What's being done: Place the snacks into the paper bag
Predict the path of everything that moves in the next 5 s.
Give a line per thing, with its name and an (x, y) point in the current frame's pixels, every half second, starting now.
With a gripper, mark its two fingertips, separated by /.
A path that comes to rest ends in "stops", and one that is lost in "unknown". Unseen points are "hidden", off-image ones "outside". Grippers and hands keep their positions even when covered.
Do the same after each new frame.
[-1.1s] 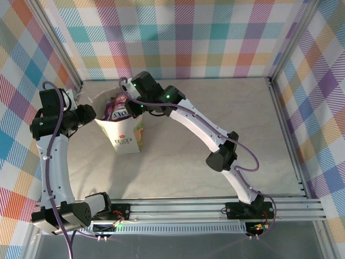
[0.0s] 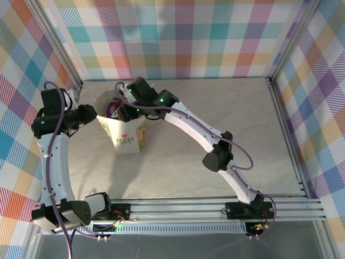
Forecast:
white printed paper bag: (122, 119) (121, 119) (120, 119) (120, 119) (120, 119) (120, 119) (120, 119) (123, 116) (137, 112) (164, 115) (176, 118)
purple and red snack packet: (123, 112) (123, 112) (123, 111) (123, 111) (123, 111) (123, 111) (123, 111) (127, 108) (141, 104) (167, 109) (181, 113)
robot's left gripper: (87, 116)/(93, 113) (86, 116)/(93, 113) (85, 113)/(92, 110) (81, 106)/(88, 102) (83, 100)/(90, 97) (75, 101)/(83, 97) (71, 96)/(81, 93) (84, 96)/(84, 96) (115, 82)/(115, 82) (137, 85)/(137, 85) (139, 99)/(141, 99)
robot's right gripper: (122, 114)/(132, 108) (124, 100)/(135, 94) (139, 103)/(152, 98) (145, 95)/(159, 91) (143, 95)/(156, 92) (145, 95)/(150, 94) (147, 91)/(147, 91) (146, 89)/(146, 89) (154, 86)/(155, 86) (179, 79)/(179, 79) (194, 102)/(195, 102)

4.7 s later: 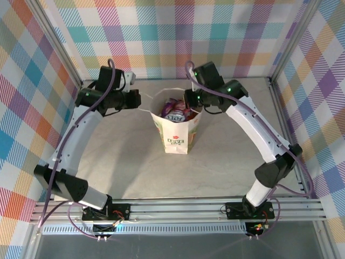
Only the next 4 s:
robot's left gripper: (139, 100)/(139, 100) (136, 98)/(143, 98) (117, 94)/(133, 94) (94, 122)/(116, 118) (102, 130)/(121, 127) (108, 127)/(127, 125) (110, 126)/(128, 125) (108, 128)/(126, 126) (107, 129)/(125, 127)
robot's right gripper: (187, 99)/(187, 99) (194, 98)/(204, 98) (209, 98)/(231, 97) (235, 117)/(256, 121) (241, 130)/(260, 137) (242, 125)/(260, 131) (233, 123)/(251, 126) (226, 126)/(244, 125) (226, 126)/(243, 125)

